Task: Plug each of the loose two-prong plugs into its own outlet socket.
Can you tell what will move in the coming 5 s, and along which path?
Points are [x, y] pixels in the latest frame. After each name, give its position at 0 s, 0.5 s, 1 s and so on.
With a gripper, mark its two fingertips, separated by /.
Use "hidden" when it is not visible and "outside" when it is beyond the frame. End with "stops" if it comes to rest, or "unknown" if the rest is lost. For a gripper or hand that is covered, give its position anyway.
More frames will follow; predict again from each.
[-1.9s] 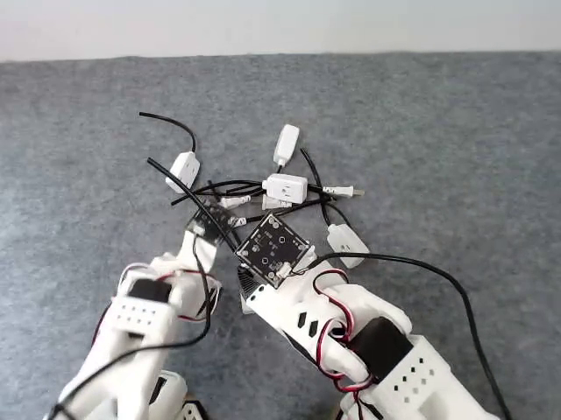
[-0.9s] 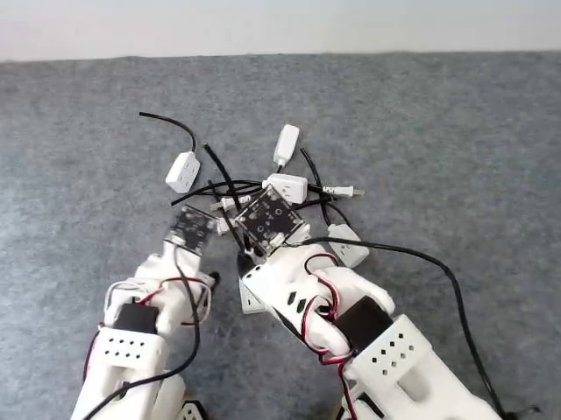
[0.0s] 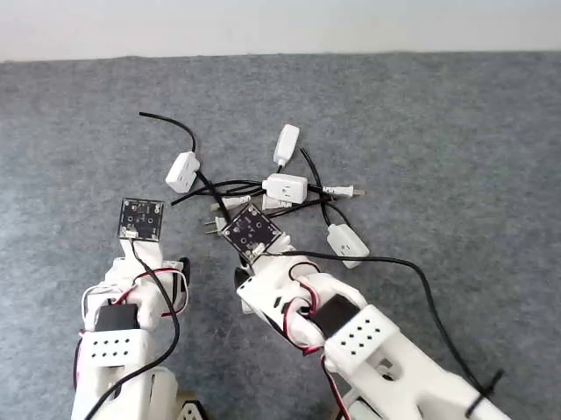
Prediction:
white two-prong plug with black cord: [237, 236] [236, 234] [311, 222] [344, 235] [337, 265] [337, 265] [337, 265] [338, 265] [339, 265] stops
right gripper: [238, 270]/[250, 262] [238, 268]/[249, 261] [314, 254]/[327, 249] [345, 266]/[360, 263] [339, 286]/[359, 282] [339, 279]/[366, 273] [340, 286]/[366, 279] [339, 291]/[362, 285] [341, 292]/[360, 287] [346, 291]/[360, 287] [346, 291]/[360, 287]

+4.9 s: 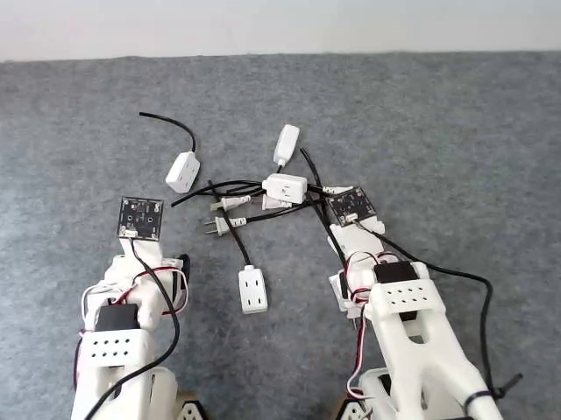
white two-prong plug with black cord: [343, 265] [342, 265] [340, 265] [340, 265] [340, 265] [340, 265] [340, 265] [341, 265] [311, 256] [273, 245] [252, 234]
left gripper: [184, 256]/[165, 257] [184, 256]/[165, 257] [184, 256]/[165, 257] [184, 256]/[165, 257] [184, 256]/[165, 257] [184, 256]/[165, 257] [184, 256]/[165, 257] [184, 256]/[165, 257] [191, 267]/[172, 265] [199, 281]/[181, 274] [204, 289]/[186, 280]
right gripper: [346, 291]/[360, 287] [344, 292]/[359, 287] [342, 292]/[358, 288] [342, 292]/[358, 288] [342, 294]/[360, 289] [342, 292]/[360, 287] [342, 291]/[358, 286] [343, 290]/[358, 285] [314, 280]/[328, 274] [277, 267]/[290, 260] [256, 256]/[269, 249]

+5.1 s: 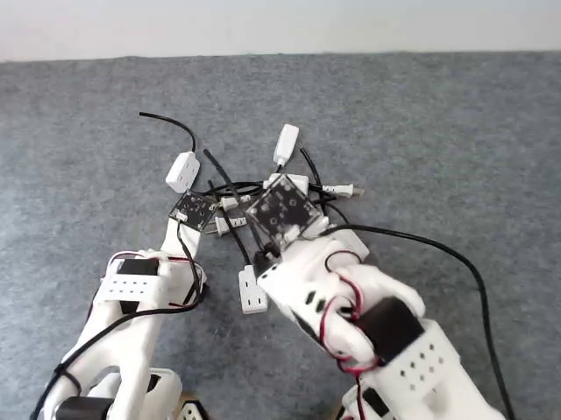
white two-prong plug with black cord: [252, 232] [235, 229] [229, 224] [233, 221] [242, 228] [248, 237] [247, 244] [249, 251] [257, 255] [260, 256] [247, 255]
left gripper: [204, 289]/[186, 280] [204, 289]/[186, 280] [205, 289]/[186, 280] [205, 285]/[186, 276] [198, 267]/[179, 263] [180, 252]/[160, 253] stops
right gripper: [257, 254]/[269, 247] [237, 253]/[249, 245] [230, 254]/[242, 246] [228, 254]/[240, 247] [232, 256]/[243, 248] [240, 267]/[251, 259] [238, 268]/[249, 260] [240, 274]/[251, 266] [248, 279]/[259, 270] [249, 280]/[260, 271] [239, 281]/[249, 272]

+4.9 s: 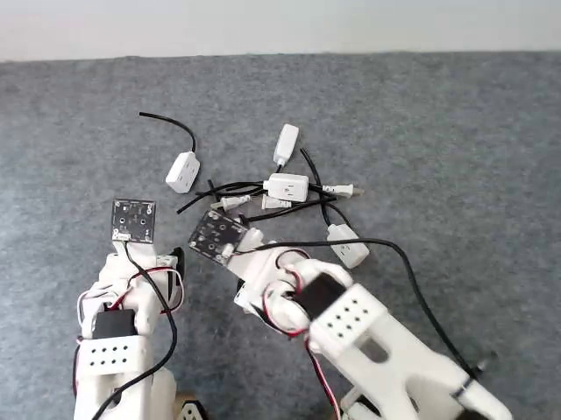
white two-prong plug with black cord: [250, 254] [237, 260] [247, 241] [293, 243] [323, 246] [328, 250] stops
right gripper: [240, 280]/[251, 271] [233, 286]/[243, 276] [249, 272]/[259, 263] [294, 275]/[307, 267] [324, 276]/[340, 270] [328, 274]/[349, 268] [327, 275]/[349, 269] [329, 278]/[347, 272] stops

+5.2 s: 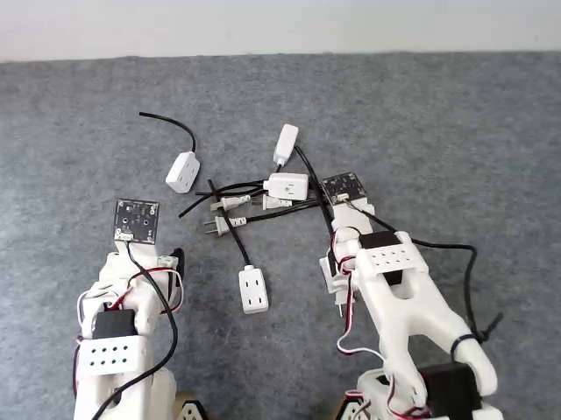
white two-prong plug with black cord: [331, 250] [314, 229] [256, 227] [227, 232] [219, 227] [218, 222] [224, 219] [237, 215] [240, 222] stops
left gripper: [179, 250]/[160, 251] [181, 253]/[162, 253] [190, 266]/[170, 263] [195, 277]/[177, 271] [197, 281]/[179, 273] [198, 281]/[179, 273] [199, 281]/[180, 273] [188, 246]/[169, 248] [186, 238]/[166, 244] stops
right gripper: [332, 280]/[346, 276] [321, 261]/[334, 256] [266, 257]/[278, 250] [237, 264]/[248, 256] [229, 260]/[241, 252] [226, 255]/[238, 247] [228, 249]/[240, 242] [236, 246]/[249, 241] [239, 250]/[253, 245] stops

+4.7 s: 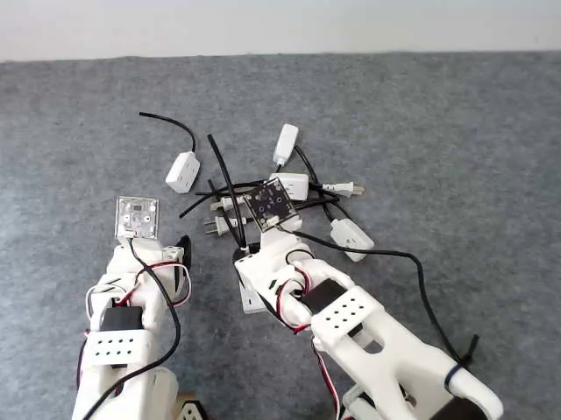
white two-prong plug with black cord: [239, 224] [240, 226] [241, 228] [244, 235] [247, 253] [249, 266] [252, 253] [250, 240] [253, 250] [272, 265] [312, 253]
white outlet socket with straight black cord: [246, 271] [247, 273] [248, 275] [251, 282] [262, 302] [274, 315] stops
left gripper: [186, 237]/[166, 243] [186, 239]/[166, 244] [186, 242]/[166, 245] [186, 242]/[167, 246] [186, 242]/[167, 246] [188, 252]/[169, 254] [195, 270]/[178, 267] [207, 296]/[192, 288] [217, 316]/[202, 305] [222, 310]/[205, 300] [240, 311]/[221, 302]
right gripper: [238, 251]/[253, 246] [238, 253]/[254, 247] [239, 254]/[255, 248] [243, 262]/[259, 256] [252, 283]/[266, 277] [258, 295]/[271, 288] [260, 282]/[273, 275] [258, 271]/[270, 262] [256, 275]/[267, 265] [261, 275]/[272, 266] [301, 269]/[313, 261]

